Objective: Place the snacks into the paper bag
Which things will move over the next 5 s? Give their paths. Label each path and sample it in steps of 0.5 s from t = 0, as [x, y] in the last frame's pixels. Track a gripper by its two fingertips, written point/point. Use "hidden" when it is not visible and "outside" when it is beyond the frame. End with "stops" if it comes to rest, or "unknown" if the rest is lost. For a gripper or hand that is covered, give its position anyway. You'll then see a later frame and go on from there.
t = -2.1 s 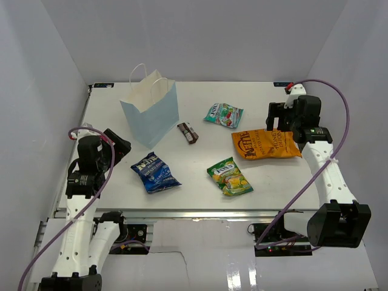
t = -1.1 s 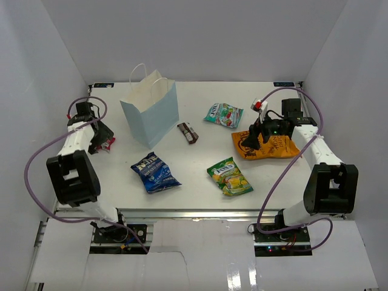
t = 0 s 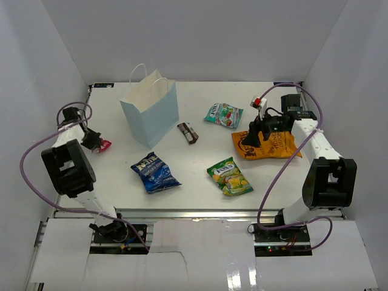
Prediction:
small red snack packet: [101, 145] [97, 95] [143, 74] [150, 72] [145, 59] [147, 62] hidden hidden hidden hidden hidden
robot's left gripper: [100, 145]/[100, 145] [88, 93]/[88, 93] [141, 76]/[141, 76] [146, 76]/[146, 76] [142, 63]/[142, 63] [146, 69]/[146, 69] [143, 79]/[157, 77] [129, 100]/[149, 96] [133, 163]/[148, 153] [138, 167]/[149, 154] [140, 169]/[151, 155]
robot's right gripper: [242, 142]/[249, 131] [243, 140]/[250, 127] [243, 139]/[250, 127] [243, 140]/[250, 128] [243, 140]/[250, 128] [243, 140]/[250, 129] [243, 142]/[250, 130] [237, 145]/[243, 133] [207, 150]/[218, 139] [189, 134]/[203, 129] [187, 134]/[198, 130]

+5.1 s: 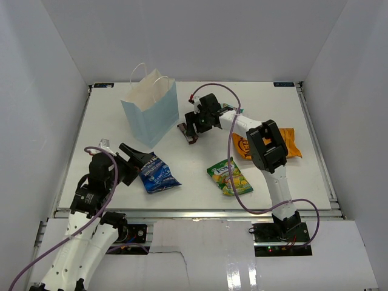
brown chocolate bar: [188, 133] [189, 138] [190, 152] [184, 164] [175, 159] [165, 147] [144, 104] hidden hidden hidden hidden
robot's left gripper: [141, 169]/[151, 155] [151, 171]/[159, 157] [162, 168]/[168, 154] [169, 165]/[176, 154] [175, 162]/[178, 157] [164, 144]/[166, 143] [125, 81]/[128, 81] [139, 81]/[142, 80] [132, 92]/[152, 88] [131, 133]/[149, 128] [161, 165]/[171, 156]
robot's right gripper: [187, 135]/[198, 131] [192, 138]/[195, 137] [195, 155]/[195, 154] [188, 167]/[189, 166] [184, 167]/[184, 165] [191, 160]/[190, 150] [215, 147]/[216, 137] [221, 147]/[223, 136] [225, 149]/[230, 139] [229, 173]/[240, 164] [228, 178]/[238, 173]

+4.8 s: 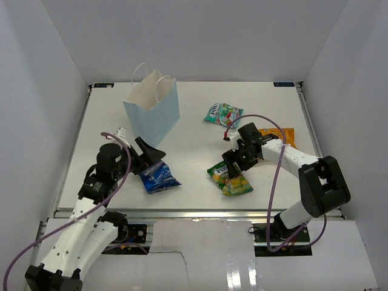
green and yellow candy bag: [230, 177] [227, 179] [222, 178] [216, 175] [214, 173] [194, 146] [151, 75] [144, 66] [147, 104] [147, 114] [147, 114]
robot's left gripper: [151, 160]/[164, 153] [167, 164]/[177, 156] [182, 172]/[193, 164] [199, 174]/[211, 169] [205, 171]/[210, 170] [190, 156]/[195, 156] [141, 70]/[147, 70] [133, 65]/[138, 65] [136, 82]/[154, 83] [124, 86]/[148, 84] [130, 156]/[145, 147]
robot's right gripper: [230, 177]/[242, 169] [228, 177]/[233, 174] [225, 176]/[225, 176] [217, 170]/[217, 169] [215, 169]/[216, 166] [217, 153]/[218, 141] [219, 148]/[221, 136] [224, 153]/[225, 142] [225, 153]/[227, 143] [229, 135]/[239, 128] [224, 136]/[230, 125]

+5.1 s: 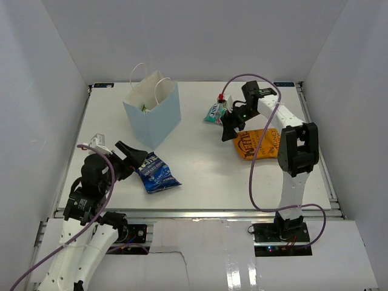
blue potato chip bag: [155, 173] [155, 173] [155, 173] [155, 172] [150, 161] [133, 125] [124, 69] [134, 66] [146, 89] [156, 105] [156, 105]
robot's left gripper: [131, 162]/[146, 151] [136, 178]/[150, 164] [136, 181]/[151, 169] [143, 174]/[148, 170] [140, 160]/[142, 159] [116, 126]/[118, 125] [110, 66]/[113, 66] [122, 62]/[124, 62] [127, 76]/[143, 75] [114, 80]/[138, 78] [121, 140]/[138, 134]
robot's right gripper: [222, 141]/[227, 131] [193, 170]/[200, 157] [190, 167]/[198, 156] [192, 168]/[200, 157] [199, 160]/[201, 147] [206, 148]/[207, 135] [213, 145]/[215, 132] [218, 143]/[221, 130] [218, 142]/[222, 130] [220, 119]/[234, 113] [225, 113]/[241, 112]

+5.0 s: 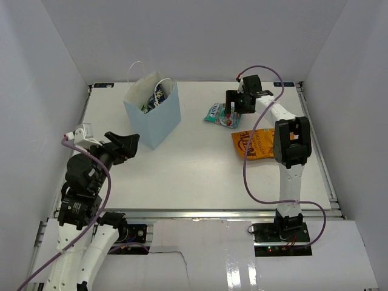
teal candy bag: [224, 115] [222, 115] [223, 116] [222, 130] [214, 140] [202, 152] [196, 156] [188, 143] [165, 109] [136, 62] [139, 75]
robot's left gripper: [121, 140]/[138, 134] [133, 152]/[145, 142] [145, 153]/[155, 143] [156, 156]/[165, 146] [168, 161]/[178, 151] [178, 164]/[188, 156] [182, 161]/[187, 157] [181, 151]/[184, 150] [151, 109]/[155, 109] [124, 72]/[129, 72] [128, 76]/[133, 76]
robot's right gripper: [225, 113]/[241, 112] [226, 118]/[240, 120] [232, 119]/[235, 120] [231, 129]/[232, 129] [224, 138]/[225, 138] [209, 151]/[209, 151] [205, 152]/[205, 152] [204, 148]/[204, 146] [214, 131]/[214, 126] [218, 134]/[217, 129] [223, 136]/[223, 131]

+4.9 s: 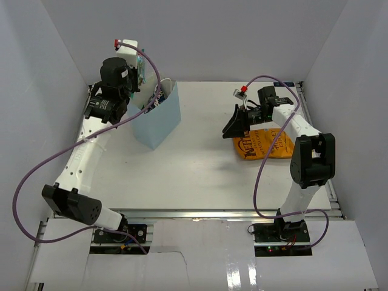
teal candy bag: [138, 73] [141, 89] hidden [145, 102] stops
orange potato chip bag: [266, 144] [266, 144] [266, 144] [266, 144] [266, 144] [266, 144] [266, 144] [266, 143] [264, 142] [247, 137] [210, 97]
robot's left gripper: [128, 75]/[133, 75] [134, 83]/[138, 84] [137, 90]/[141, 92] [131, 91]/[150, 101] [122, 72]/[147, 78] [141, 136]/[157, 135] [150, 150]/[163, 145] [149, 152]/[162, 147] [148, 154]/[160, 148] [144, 152]/[157, 148] [135, 150]/[149, 147]
robot's right gripper: [222, 136]/[222, 131] [224, 135]/[224, 130] [224, 136]/[224, 131] [225, 137]/[225, 132] [230, 131]/[232, 119] [249, 140]/[255, 125] [252, 166]/[259, 149] [249, 157]/[259, 141] [250, 157]/[254, 151] [239, 141]/[240, 140] [215, 93]/[215, 92]

